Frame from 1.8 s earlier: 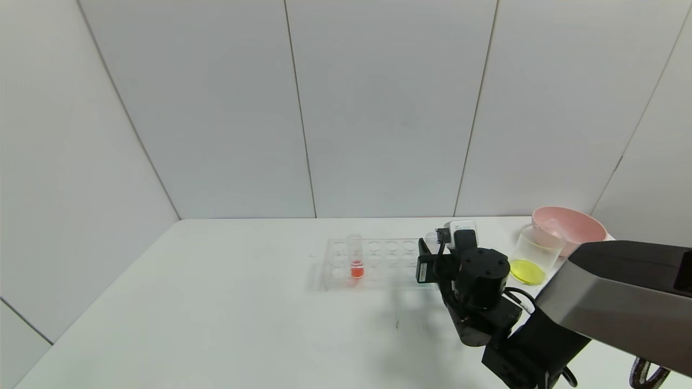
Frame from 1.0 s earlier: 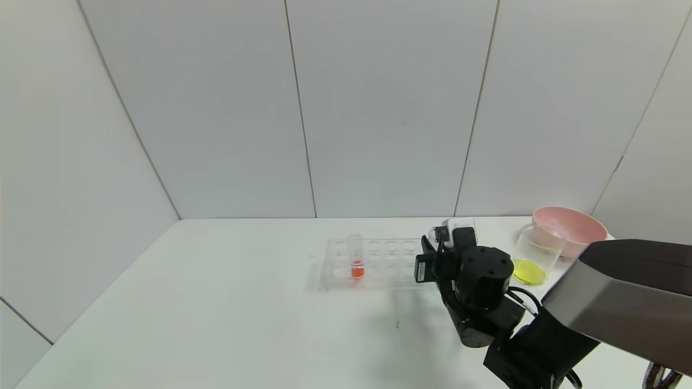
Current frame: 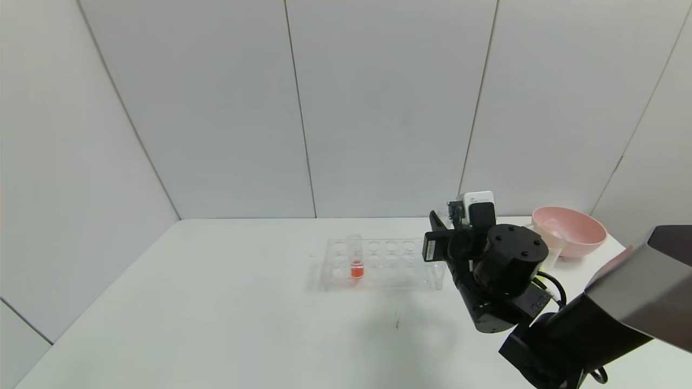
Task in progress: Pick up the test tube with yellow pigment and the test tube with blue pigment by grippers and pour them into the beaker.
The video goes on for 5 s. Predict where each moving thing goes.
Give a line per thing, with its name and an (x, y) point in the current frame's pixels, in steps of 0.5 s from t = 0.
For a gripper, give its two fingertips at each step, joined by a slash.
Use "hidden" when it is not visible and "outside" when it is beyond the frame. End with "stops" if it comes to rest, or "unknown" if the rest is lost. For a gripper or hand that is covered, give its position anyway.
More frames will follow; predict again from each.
test tube with blue pigment: (444, 229) (451, 219) (498, 230) (570, 226) (614, 226) (612, 230) (600, 228) (600, 226) (601, 226) (600, 231) (597, 232)
black robot gripper: (432, 211)/(453, 211) (441, 202)/(461, 200) (486, 213)/(503, 209) (554, 210)/(568, 204) (595, 215)/(607, 208) (594, 221)/(603, 213) (578, 220)/(588, 212) (575, 221)/(584, 212) (575, 224)/(584, 213) (573, 232)/(582, 218) (569, 235)/(578, 219)

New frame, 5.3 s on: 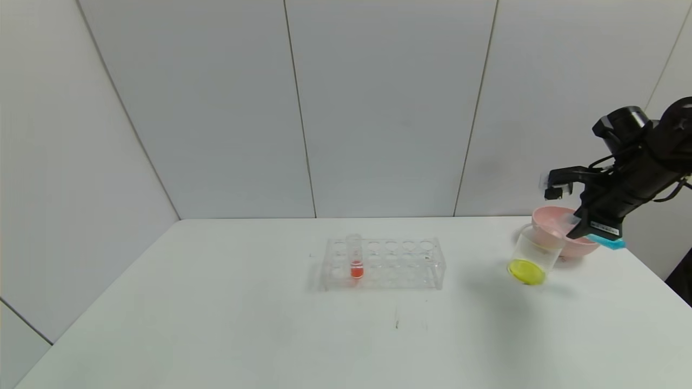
test tube with blue pigment: (595, 232) (597, 230) (599, 228) (602, 226) (607, 221) (589, 211) (568, 200) (546, 190) (547, 174) (577, 170) (587, 183)
black robot gripper: (567, 236)/(575, 219) (570, 235)/(576, 218) (573, 234)/(577, 217) (577, 233)/(579, 216) (582, 231)/(582, 213) (565, 214)/(568, 200) (544, 196)/(551, 185) (524, 177)/(534, 170) (532, 156)/(543, 152) (565, 153)/(577, 150) (577, 163)/(591, 162)

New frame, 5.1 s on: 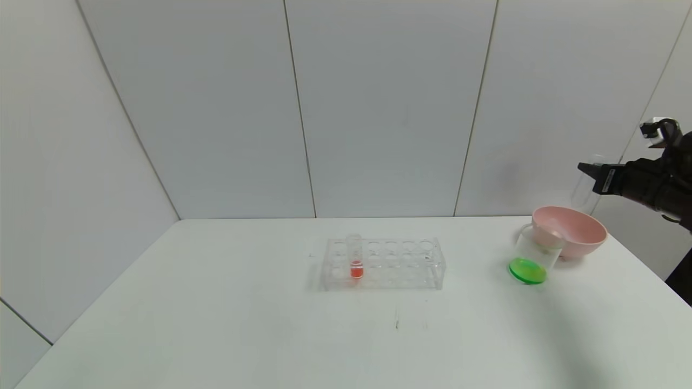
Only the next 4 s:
test tube with blue pigment: (587, 185) (565, 208) (557, 221) stops
black robot gripper: (577, 165)/(591, 164) (560, 188)/(575, 188) (543, 186)/(574, 186) (508, 168)/(547, 166) (524, 149)/(570, 146) (652, 118)/(668, 115) outside outside outside

